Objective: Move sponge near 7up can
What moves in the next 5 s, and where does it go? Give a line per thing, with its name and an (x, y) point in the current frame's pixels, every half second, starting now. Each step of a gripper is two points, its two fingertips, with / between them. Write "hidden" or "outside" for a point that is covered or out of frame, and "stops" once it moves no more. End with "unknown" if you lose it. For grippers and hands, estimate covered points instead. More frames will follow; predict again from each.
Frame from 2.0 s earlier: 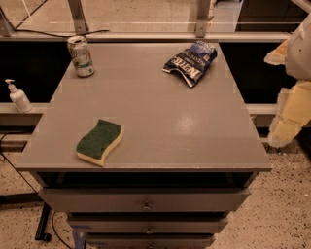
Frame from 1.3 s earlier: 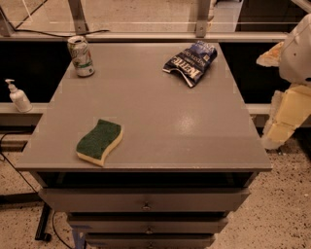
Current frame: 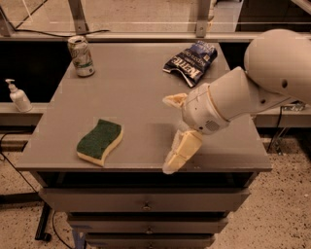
green and yellow sponge: (100, 142) (100, 142) (99, 142) (99, 141) (98, 141) (101, 137) (109, 127) (117, 108) (118, 103) (118, 90) (111, 80)
robot gripper: (167, 170)/(164, 100) (140, 168)/(141, 101) (123, 165)/(127, 106) (112, 161)/(117, 112) (101, 157)/(106, 119) (105, 150)/(110, 116) (115, 134)/(119, 108) (123, 115)/(127, 89) (123, 110)/(128, 84) (123, 97)/(128, 72) (116, 85)/(120, 64)

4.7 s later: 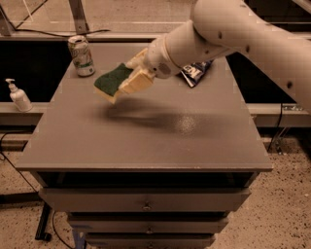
green and yellow sponge: (116, 83) (108, 79) (101, 73) (97, 66) (94, 56) (98, 57) (98, 62) (96, 67) (96, 71) (98, 73) (98, 73)
robot gripper: (121, 89)/(126, 66) (114, 84)/(116, 63) (108, 77)/(109, 59) (103, 70)/(104, 52) (101, 60)/(101, 42) (104, 61)/(105, 43) (104, 65)/(105, 47) (103, 70)/(103, 53) (102, 74)/(103, 56) (104, 79)/(106, 51) (107, 78)/(111, 42)

